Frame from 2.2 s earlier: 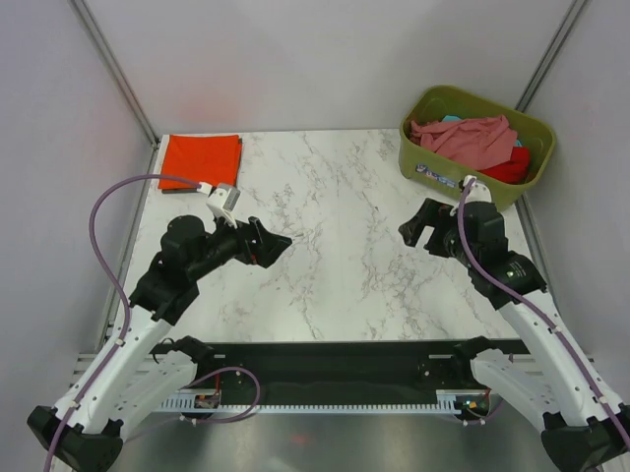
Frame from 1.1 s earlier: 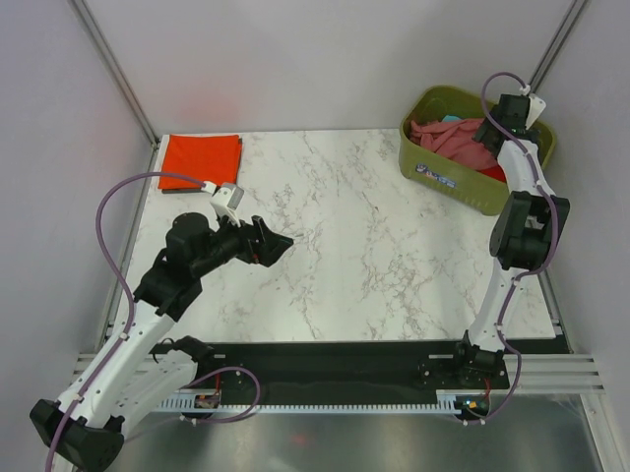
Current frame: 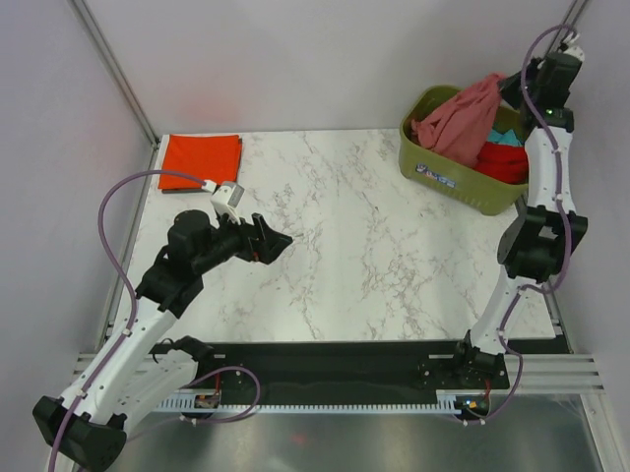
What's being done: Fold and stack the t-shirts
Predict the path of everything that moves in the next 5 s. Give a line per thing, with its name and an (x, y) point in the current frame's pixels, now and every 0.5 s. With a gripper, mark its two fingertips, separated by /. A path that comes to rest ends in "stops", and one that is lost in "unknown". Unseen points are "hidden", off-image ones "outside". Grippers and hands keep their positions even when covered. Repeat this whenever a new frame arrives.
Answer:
pink t-shirt: (461, 123) (445, 172) (395, 248) (381, 269) (381, 269) (361, 271) (344, 272) (344, 273) (345, 275) (336, 263) (321, 237)
robot's left gripper: (265, 229)/(290, 237) (259, 227)/(284, 234) (275, 247)/(297, 248) (308, 279)/(332, 280) (329, 277)/(329, 277) (271, 269)/(285, 265) (265, 282)/(286, 277) (301, 223)/(325, 222) (344, 228)/(363, 235) (303, 218)/(303, 218) (246, 248)/(246, 248)
robot's right gripper: (501, 83)/(501, 83) (416, 114)/(416, 114) (392, 234)/(409, 240) (410, 276)/(426, 284) (405, 311)/(414, 317) (404, 286)/(416, 294) (390, 281)/(402, 288) (403, 276)/(403, 276) (408, 273)/(408, 273) (405, 256)/(405, 256) (362, 169)/(362, 169)

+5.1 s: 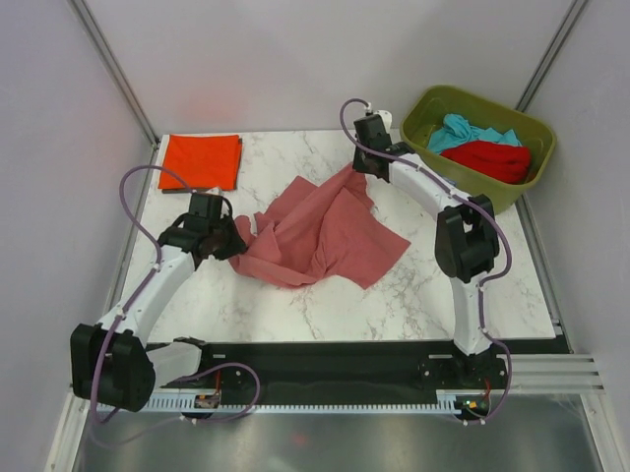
pink t-shirt: (319, 233) (316, 237) (314, 239) (314, 239) (317, 241) (327, 249) (335, 255) (338, 247) (340, 240) stops
robot's left gripper: (246, 248)/(246, 248) (241, 256)/(253, 249) (237, 259)/(253, 252) (237, 259)/(253, 251) (236, 259)/(254, 250) (238, 268)/(254, 260) (235, 284)/(242, 276) (246, 277)/(252, 270) (244, 240)/(250, 234) (237, 271)/(243, 265) (239, 273)/(245, 266)
robot's right gripper: (361, 165)/(363, 165) (395, 206)/(408, 210) (401, 241)/(411, 244) (395, 238)/(405, 242) (414, 241)/(414, 241) (453, 244)/(453, 244) (446, 250)/(446, 250) (444, 246)/(444, 246) stops

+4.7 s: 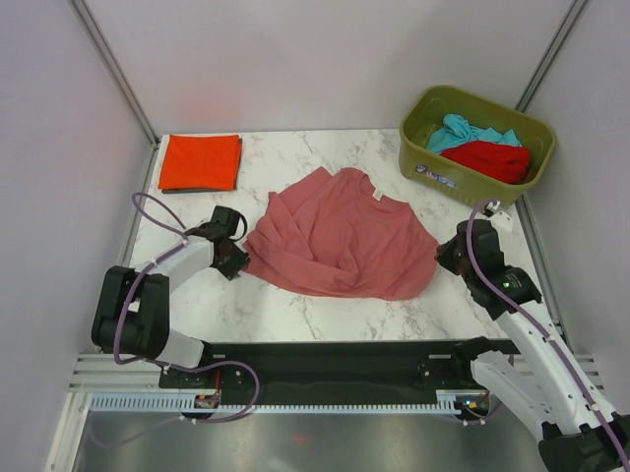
pink t-shirt: (340, 239) (340, 239) (340, 239) (342, 214) (363, 218) (334, 244) (303, 126) (332, 153) (320, 232) (326, 235) (329, 238)
robot's left gripper: (239, 273)/(245, 267) (240, 272)/(246, 265) (245, 266)/(245, 266) (223, 177)/(223, 177) (160, 154)/(160, 154) (221, 133)/(221, 133) (159, 52)/(159, 52) (171, 182)/(171, 182) (207, 280)/(207, 280) (201, 284)/(201, 284) (208, 291)/(208, 291)
robot's right gripper: (439, 248)/(439, 248) (439, 249)/(439, 249) (438, 249)/(438, 249) (475, 185)/(475, 185) (581, 187)/(581, 187) (433, 112)/(433, 112) (478, 9)/(478, 9) (464, 162)/(464, 162) (449, 280)/(449, 280) (473, 297)/(473, 297) (476, 301)/(476, 301)

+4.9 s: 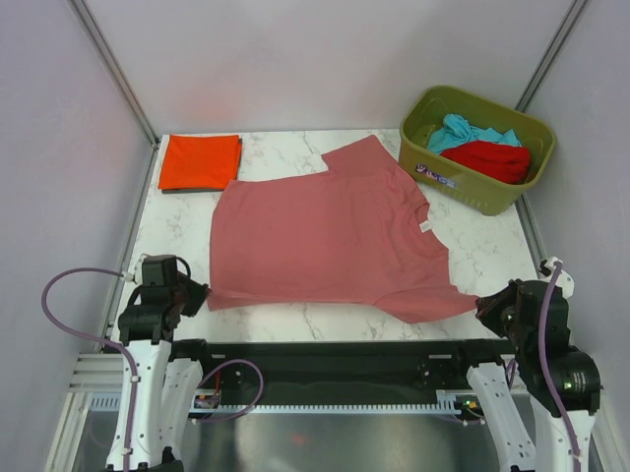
pink t-shirt: (329, 238) (328, 236) (327, 232) (325, 218) (330, 206) (324, 206) (304, 253) (297, 166) (308, 129) (316, 202) (322, 239)
robot's left gripper: (208, 290)/(208, 290) (209, 288)/(209, 288) (209, 286)/(209, 286) (193, 251)/(193, 251) (173, 231)/(173, 231) (108, 127)/(108, 127) (124, 113)/(124, 113) (161, 47)/(161, 47) (104, 77)/(104, 77) (186, 245)/(186, 245) (209, 298)/(209, 298)
robot's right gripper: (478, 300)/(478, 300) (459, 274)/(459, 274) (439, 248)/(439, 248) (468, 221)/(468, 221) (486, 216)/(486, 216) (561, 165)/(561, 165) (537, 141)/(537, 141) (437, 25)/(437, 25) (504, 33)/(504, 33) (458, 228)/(458, 228) (468, 270)/(468, 270)

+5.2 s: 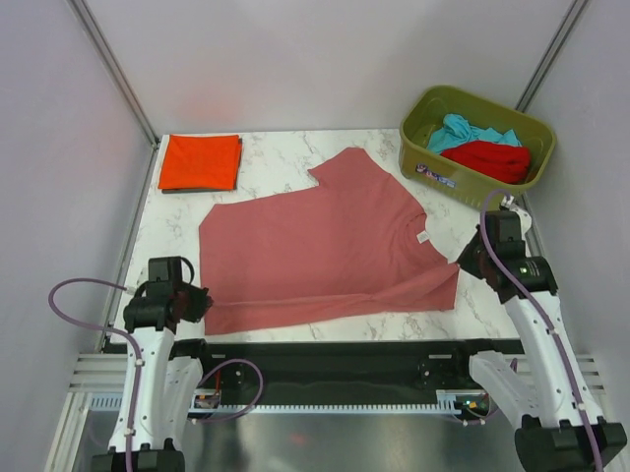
robot's left gripper: (210, 301)/(210, 301) (206, 302)/(206, 302) (205, 302)/(205, 302) (203, 306)/(208, 294) (198, 302)/(203, 289) (203, 290)/(207, 279) (210, 291)/(213, 281) (215, 296)/(219, 286) (213, 290)/(213, 290) (208, 291)/(208, 291) (206, 294)/(206, 294)
robot's right gripper: (462, 260)/(462, 260) (446, 244)/(446, 244) (439, 225)/(439, 225) (435, 226)/(435, 226) (429, 221)/(429, 221) (421, 221)/(421, 221) (418, 218)/(418, 218) (419, 218)/(419, 218) (419, 218)/(419, 218) (420, 216)/(420, 216) (421, 208)/(421, 208)

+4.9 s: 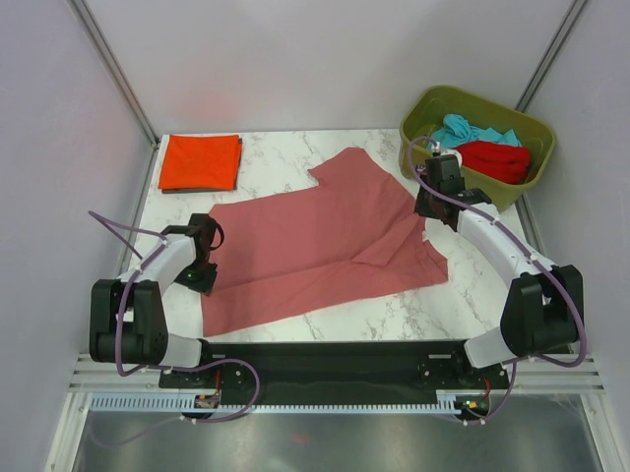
robot's left gripper: (206, 294)/(206, 294) (205, 295)/(205, 295) (196, 287)/(203, 270) (219, 300)/(229, 284) (217, 308)/(227, 294) (210, 303)/(221, 289) (213, 260)/(232, 240) (244, 258)/(269, 246) (254, 252)/(278, 244) (252, 252)/(276, 245) (248, 252)/(273, 245)
robot's right gripper: (421, 208)/(421, 208) (418, 210)/(418, 210) (411, 197)/(422, 200) (433, 248)/(441, 252) (442, 275)/(443, 276) (448, 287)/(448, 287) (406, 244)/(424, 256) (365, 250)/(387, 267) (361, 248)/(381, 266) (354, 244)/(374, 260) (324, 213)/(343, 226)

